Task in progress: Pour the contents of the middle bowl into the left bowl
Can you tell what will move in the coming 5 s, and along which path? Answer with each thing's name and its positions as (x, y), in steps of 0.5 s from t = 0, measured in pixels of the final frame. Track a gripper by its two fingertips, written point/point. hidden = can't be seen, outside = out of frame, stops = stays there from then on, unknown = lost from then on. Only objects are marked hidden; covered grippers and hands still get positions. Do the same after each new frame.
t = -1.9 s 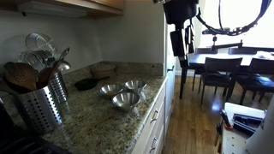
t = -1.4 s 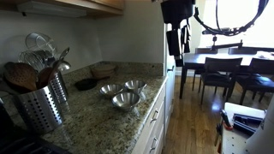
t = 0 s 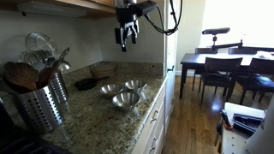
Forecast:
black robot gripper: (124, 51)/(134, 43) (118, 59)/(126, 53) (119, 67)/(125, 62) (120, 76)/(125, 70) (117, 79)/(123, 74) (114, 82)/(120, 77) (115, 86)/(121, 80) (114, 87)/(119, 81) (113, 87)/(118, 81) (111, 87)/(117, 81) (112, 88)/(117, 83)

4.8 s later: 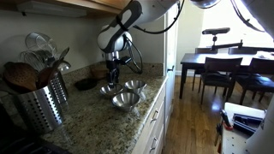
small steel bowl: (111, 91) (111, 91) (112, 90) (112, 88) (112, 87) (113, 86) (113, 85) (114, 83) (115, 78) (117, 74) (121, 74)
small tan nuts: (111, 93) (111, 93) (111, 93) (111, 91) (112, 90) (113, 90) (113, 89) (113, 87) (114, 82) (116, 78) (121, 79)
black robot gripper: (112, 88)/(117, 82) (113, 89)/(116, 84) (115, 89)/(116, 87) (115, 87)/(116, 85) (115, 85)/(117, 83) (117, 83)/(118, 82) (117, 82)/(118, 81) (117, 80)/(118, 79) (118, 75)/(119, 74) (121, 71)/(121, 69) (124, 70)/(125, 68)

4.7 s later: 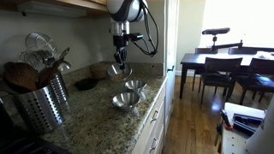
small steel bowl: (119, 73) (123, 76) (128, 79) (131, 81) (132, 82) (132, 83) (132, 83) (131, 83) (130, 82) (130, 81) (131, 80)
small tan nuts: (118, 77) (123, 80) (128, 84) (131, 87) (132, 88) (132, 89) (132, 89) (130, 89) (129, 88) (130, 88) (130, 91)
black robot gripper: (122, 69)/(123, 68) (126, 71)/(127, 69) (130, 72)/(131, 71) (133, 74)/(134, 72) (133, 74)/(133, 72) (132, 74)/(133, 72) (132, 74)/(133, 72) (131, 74)/(132, 72) (130, 73)/(130, 71) (130, 72)/(131, 70) (131, 70)/(131, 68)

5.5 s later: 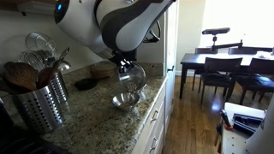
small steel bowl: (132, 77) (129, 78) (129, 79) (129, 79) (129, 79) (130, 73) (129, 68) (123, 67) (117, 70) (116, 77) (116, 82)
small tan nuts: (129, 97) (127, 102) (127, 104) stops
black robot gripper: (131, 68)/(132, 66) (128, 68)/(129, 66) (127, 68)/(128, 67) (126, 69)/(127, 67) (126, 68)/(127, 67) (130, 63)/(131, 62) (132, 59)/(133, 58) (129, 60)/(130, 59) (124, 65)/(125, 63) (123, 72)/(124, 71) (123, 77)/(124, 76)

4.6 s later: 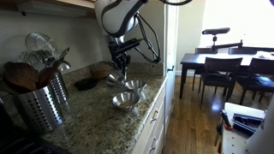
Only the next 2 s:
small steel bowl: (116, 79) (115, 82) (112, 84) (110, 87) (108, 89)
black robot gripper: (123, 74)/(125, 73) (123, 78)/(124, 76) (119, 80)/(120, 78) (117, 82)/(118, 80) (114, 84)/(115, 83)

